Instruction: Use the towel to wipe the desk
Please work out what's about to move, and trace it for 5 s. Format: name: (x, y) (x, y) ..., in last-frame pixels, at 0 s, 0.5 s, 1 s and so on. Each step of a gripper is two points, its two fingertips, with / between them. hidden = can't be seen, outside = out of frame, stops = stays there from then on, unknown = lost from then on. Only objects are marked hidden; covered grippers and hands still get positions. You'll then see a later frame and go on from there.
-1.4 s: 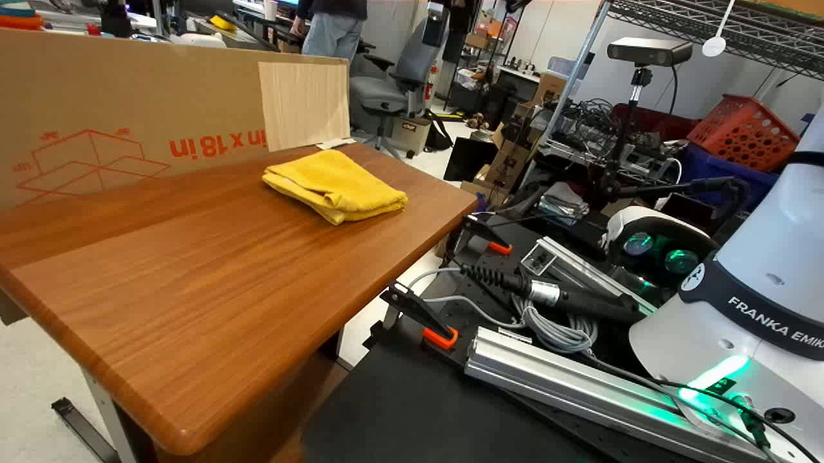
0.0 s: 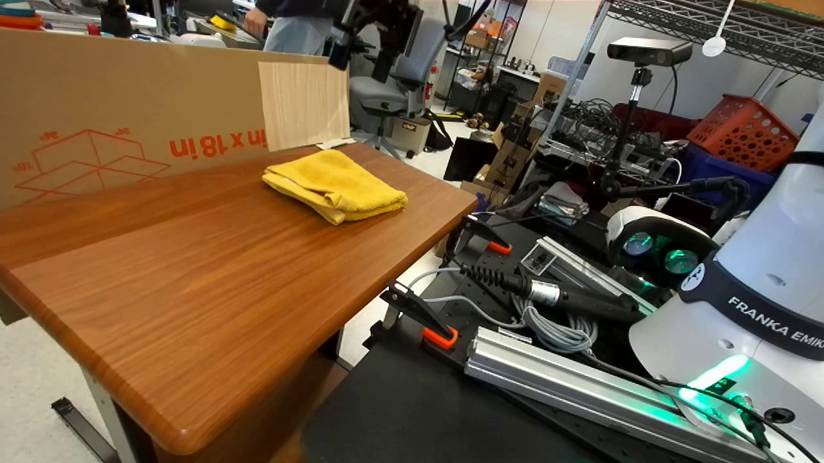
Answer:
yellow folded towel: (335, 185) (334, 185) (334, 185) (332, 186) (309, 204) (289, 217) (271, 219) (237, 220) (218, 222) (211, 222) (207, 221)
gripper: (376, 81)/(339, 70) (342, 141)/(295, 142) (351, 168)/(305, 171) (349, 182)/(302, 186) (328, 190)/(279, 201) (305, 202)/(251, 223) (296, 212)/(241, 234) (257, 210)/(194, 236) (241, 210)/(176, 238) (237, 210)/(171, 237) (234, 209)/(167, 237)

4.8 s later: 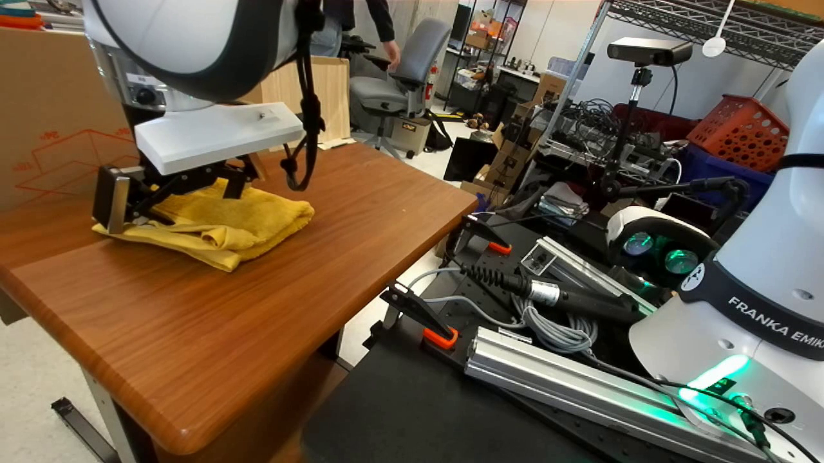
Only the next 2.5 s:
yellow folded towel: (207, 221) (211, 221) (228, 220) (278, 217) (327, 214) (367, 212)
gripper: (235, 209)/(168, 237) (237, 210)/(170, 238) (266, 193)/(202, 217) (357, 205)/(310, 224) (398, 201)/(356, 214) (409, 188)/(368, 196)

